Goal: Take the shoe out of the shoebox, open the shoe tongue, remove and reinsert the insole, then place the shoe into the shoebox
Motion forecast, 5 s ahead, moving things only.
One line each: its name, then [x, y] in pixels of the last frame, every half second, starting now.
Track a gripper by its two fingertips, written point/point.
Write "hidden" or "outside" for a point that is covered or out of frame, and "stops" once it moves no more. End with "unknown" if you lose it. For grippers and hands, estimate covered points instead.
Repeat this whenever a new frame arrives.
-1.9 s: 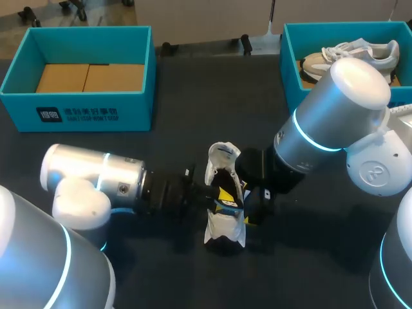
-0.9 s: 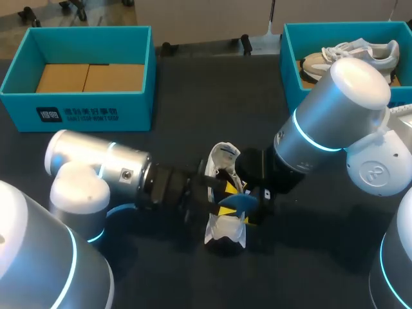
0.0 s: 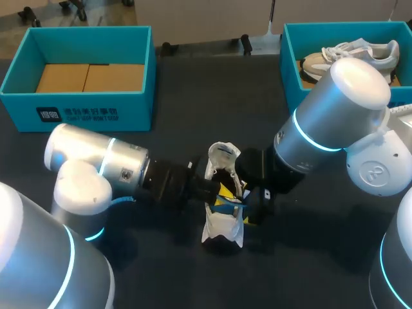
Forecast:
robot's left gripper: [232, 198]/[231, 200] [236, 202]/[235, 205] [235, 194]/[231, 208] [233, 195]/[228, 209] [245, 202]/[242, 211] [232, 204]/[231, 206] [235, 203]/[234, 206] [232, 194]/[225, 210] [222, 195]/[214, 210] [210, 189]/[201, 203] [204, 174]/[192, 186]
robot's right gripper: [247, 223]/[248, 192] [247, 223]/[248, 192] [247, 223]/[248, 192] [247, 223]/[248, 192] [247, 223]/[248, 192] [247, 223]/[248, 192] [247, 223]/[248, 192] [247, 223]/[248, 192] [247, 223]/[248, 192] [261, 214]/[260, 184] [294, 210]/[290, 179]

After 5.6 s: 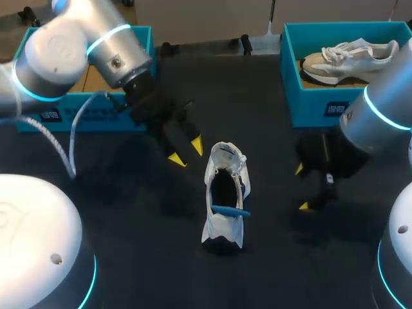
robot's left gripper: [200, 155]/[186, 164] [201, 145]/[185, 151] [192, 150]/[191, 150] [194, 153]/[194, 153] [228, 169]/[228, 169] [216, 179]/[216, 179] [217, 182]/[216, 181] [211, 193]/[211, 193] [209, 203]/[208, 202] [219, 208]/[218, 208] [222, 198]/[222, 198]
robot's right gripper: [304, 209]/[301, 178] [337, 204]/[335, 173] stops

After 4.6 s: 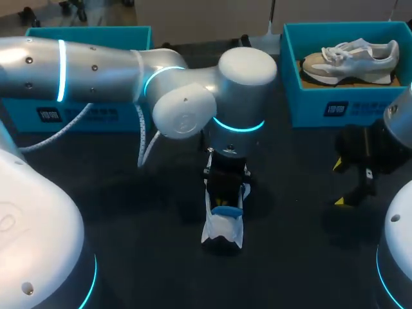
robot's left gripper: [221, 204]/[220, 204] [221, 203]/[221, 203] [220, 209]/[219, 209] [226, 198]/[225, 198] [218, 214]/[218, 214] [223, 220]/[222, 220] [223, 203]/[222, 203] [227, 203]/[226, 203] [220, 225]/[220, 224] [223, 215]/[222, 215] [225, 202]/[224, 202]

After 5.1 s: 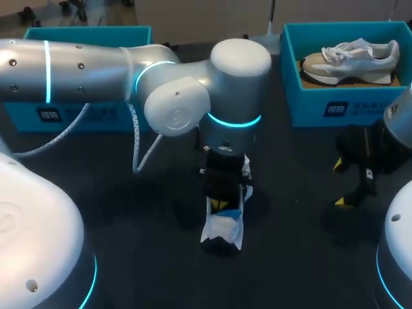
robot's left gripper: [220, 205]/[219, 205] [218, 215]/[218, 214] [223, 197]/[222, 197] [228, 197]/[228, 197] [225, 197]/[225, 197] [227, 213]/[226, 213] [227, 217]/[227, 217] [226, 203]/[225, 203] [219, 222]/[219, 222] [224, 224]/[223, 224] [219, 231]/[219, 231]

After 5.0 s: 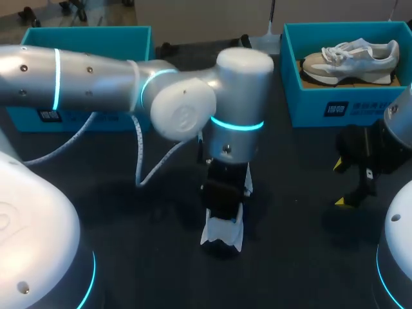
robot's left gripper: [219, 231]/[219, 231] [221, 218]/[220, 218] [229, 206]/[229, 206] [217, 223]/[216, 223] [223, 207]/[223, 207] [224, 198]/[224, 198] [224, 196]/[224, 196] [224, 196]/[224, 196] [226, 204]/[226, 204] [218, 233]/[217, 233] [221, 219]/[220, 219]

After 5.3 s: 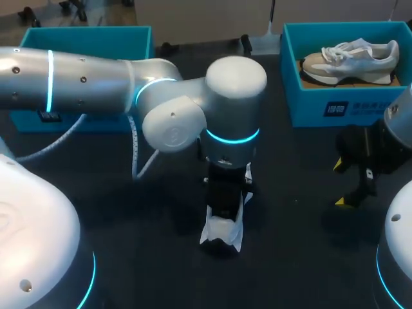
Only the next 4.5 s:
robot's left gripper: [226, 210]/[225, 210] [224, 232]/[223, 232] [219, 220]/[219, 220] [216, 202]/[216, 202] [219, 220]/[219, 220] [219, 217]/[218, 217] [223, 205]/[222, 205] [213, 218]/[212, 218] [216, 213]/[216, 212] [222, 201]/[222, 201]

